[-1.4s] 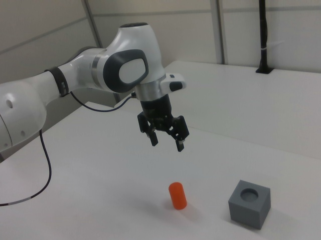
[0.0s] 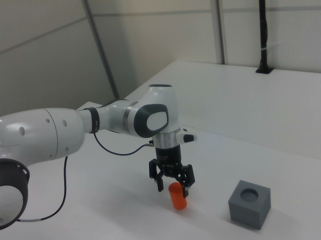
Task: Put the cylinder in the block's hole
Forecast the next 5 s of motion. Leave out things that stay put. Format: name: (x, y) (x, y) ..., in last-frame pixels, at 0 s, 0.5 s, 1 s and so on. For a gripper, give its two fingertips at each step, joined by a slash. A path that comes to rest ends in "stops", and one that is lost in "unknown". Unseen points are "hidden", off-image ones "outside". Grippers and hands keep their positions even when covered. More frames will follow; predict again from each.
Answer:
orange cylinder: (178, 196) (188, 187) (198, 178) (211, 172) (232, 181) (244, 186) (243, 187) (245, 188) stops
gripper: (185, 197)/(162, 191) (183, 197)/(168, 194) (187, 186)/(174, 183) (223, 176)/(210, 169) (249, 188)/(236, 180) (248, 190)/(235, 182) (247, 192)/(234, 184) (250, 193)/(230, 181) (252, 180)/(227, 166) (218, 164)/(194, 153) (198, 157)/(174, 149)

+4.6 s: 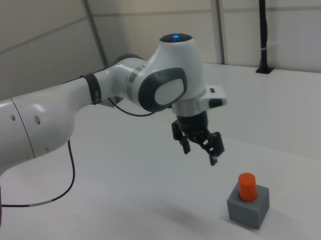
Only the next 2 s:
gripper: (213, 164)/(188, 153) (197, 156)/(173, 149) stops

